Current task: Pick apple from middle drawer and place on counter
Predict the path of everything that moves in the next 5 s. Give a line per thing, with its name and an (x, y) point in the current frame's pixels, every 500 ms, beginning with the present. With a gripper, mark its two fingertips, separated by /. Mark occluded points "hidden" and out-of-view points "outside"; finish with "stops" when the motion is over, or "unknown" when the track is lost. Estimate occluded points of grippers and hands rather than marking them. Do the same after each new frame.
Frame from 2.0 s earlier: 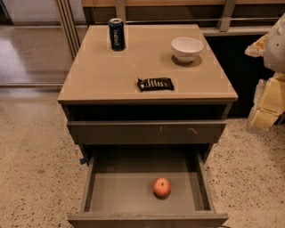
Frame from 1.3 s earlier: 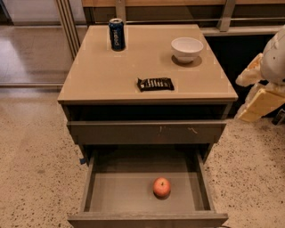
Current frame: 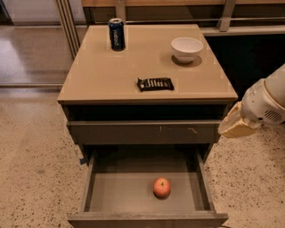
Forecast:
robot gripper: (219, 129)/(220, 133) (205, 145)/(206, 149) (196, 157)/(197, 161) (189, 167)/(189, 170) (182, 176)/(182, 180) (176, 183)/(176, 186) (173, 180)/(171, 193) (173, 171)/(170, 202) (171, 167)/(169, 204) (167, 169)/(165, 203) (164, 174)/(161, 198)

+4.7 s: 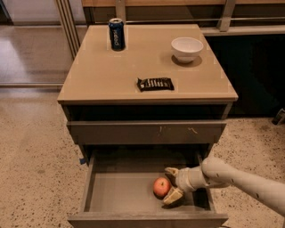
red apple: (162, 187) (162, 186) (161, 185) (159, 186) (153, 187) (145, 184) (141, 183) (158, 162) (185, 120) (192, 112) (192, 99)
robot gripper: (166, 170)/(164, 203) (164, 174)/(161, 197) (164, 175)/(161, 196) (162, 176)/(159, 197) (156, 175)/(152, 199) (148, 172)/(144, 198) (145, 170)/(140, 197) (162, 148)/(157, 178) (191, 104)/(183, 138) (198, 94)/(189, 130) (199, 82)/(189, 117)

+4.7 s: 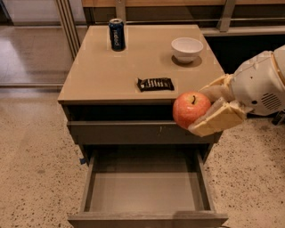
red apple: (192, 111) (192, 94) (195, 84) (199, 77) (203, 71) (207, 73) (206, 74) (203, 77) stops
robot gripper: (198, 93)/(189, 129) (199, 77)/(189, 110) (201, 69)/(192, 99) (205, 66)/(195, 91) (208, 63)/(199, 83) (212, 64)/(202, 83) (211, 66)/(202, 83) (208, 69)/(199, 85) (207, 71)/(197, 87) stops

